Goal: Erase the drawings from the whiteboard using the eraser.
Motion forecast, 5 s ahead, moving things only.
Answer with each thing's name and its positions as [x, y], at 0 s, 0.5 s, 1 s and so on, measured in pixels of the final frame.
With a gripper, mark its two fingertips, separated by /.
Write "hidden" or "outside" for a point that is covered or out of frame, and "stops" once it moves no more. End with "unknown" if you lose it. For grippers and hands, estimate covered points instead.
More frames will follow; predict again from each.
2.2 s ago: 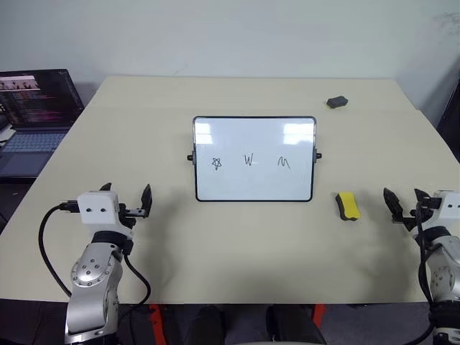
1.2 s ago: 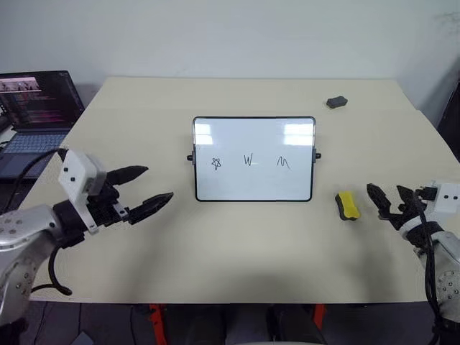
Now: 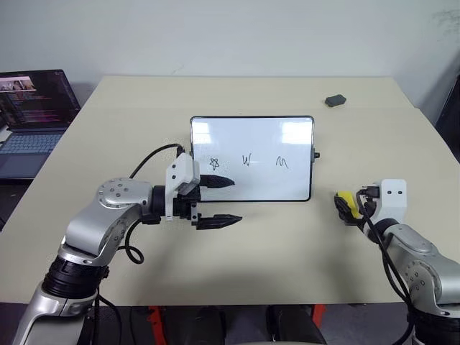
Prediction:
yellow and black eraser: [347, 206] [347, 206] [347, 205] [349, 184] [320, 152] [279, 168] [280, 169] [290, 167] [283, 179] [288, 164] [288, 179]
left gripper: [235, 183]/[242, 218] [236, 185]/[244, 219] [235, 185]/[244, 219] [229, 177]/[243, 208] [218, 175]/[237, 201] [211, 176]/[231, 202] [210, 177]/[230, 203] stops
right gripper: [335, 196]/[364, 193] [331, 196]/[358, 192] [334, 196]/[354, 192] [337, 176]/[356, 174] [308, 145]/[326, 141] [269, 167]/[281, 158] [271, 168]/[282, 158] [279, 167]/[291, 157] [273, 180]/[284, 169] [276, 162]/[289, 154] [276, 177]/[288, 168]

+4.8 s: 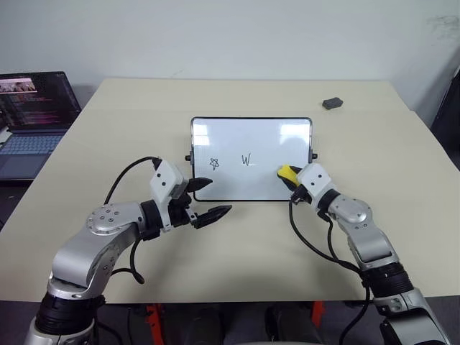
yellow and black eraser: [290, 176] [285, 183] [281, 172] [277, 179] [267, 156] [259, 146] [259, 152] [252, 166] [263, 140] [249, 166] [257, 144]
left gripper: [213, 180]/[232, 206] [210, 180]/[230, 205] [195, 179]/[218, 202] [185, 182]/[208, 203] [181, 179]/[205, 199] [182, 175]/[206, 196] [185, 176]/[208, 198] [185, 178]/[208, 199] [188, 178]/[210, 200] stops
right gripper: [278, 175]/[290, 166] [272, 180]/[285, 172] [266, 170]/[280, 160] [262, 178]/[275, 167] [254, 155]/[267, 145] [250, 146]/[261, 136] [252, 157]/[261, 144] [244, 170]/[251, 157] [253, 142]/[263, 130] [240, 170]/[248, 157] [247, 146]/[258, 134]

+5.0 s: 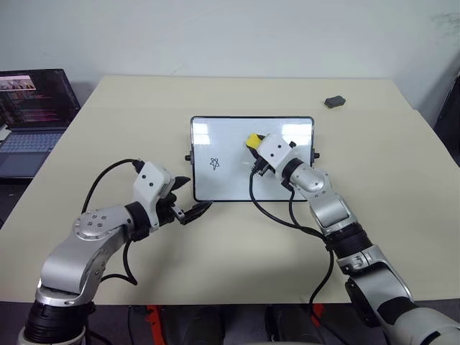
yellow and black eraser: [257, 144] [254, 157] [275, 196] [246, 155] [216, 154] [216, 168] [215, 173] [225, 142] [277, 144] [340, 192] [340, 203]
left gripper: [190, 178]/[213, 201] [191, 180]/[213, 202] [171, 177]/[197, 194] [158, 178]/[185, 194] [158, 178]/[185, 194] [162, 179]/[189, 196] [164, 180]/[190, 196] [165, 181]/[191, 198] [192, 174]/[213, 196] [253, 174]/[263, 207] [277, 188]/[281, 225]
right gripper: [247, 146]/[258, 134] [241, 157]/[254, 147] [258, 194]/[272, 185] [231, 155]/[244, 144] [209, 159]/[215, 144] [209, 173]/[213, 158] [209, 179]/[212, 165] [216, 147]/[225, 133] [263, 144]/[278, 134] [328, 184]/[347, 183] [330, 195]/[348, 191]

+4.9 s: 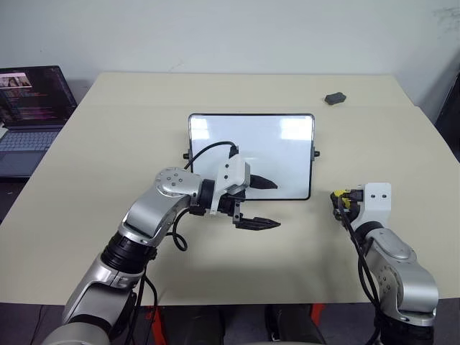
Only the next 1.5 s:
left gripper: [277, 187]/[281, 224] [275, 191]/[280, 227] [238, 174]/[253, 203] [148, 163]/[182, 173]
right gripper: [331, 195]/[349, 191] [325, 198]/[347, 193] [331, 170]/[362, 169] [377, 173]/[410, 178]

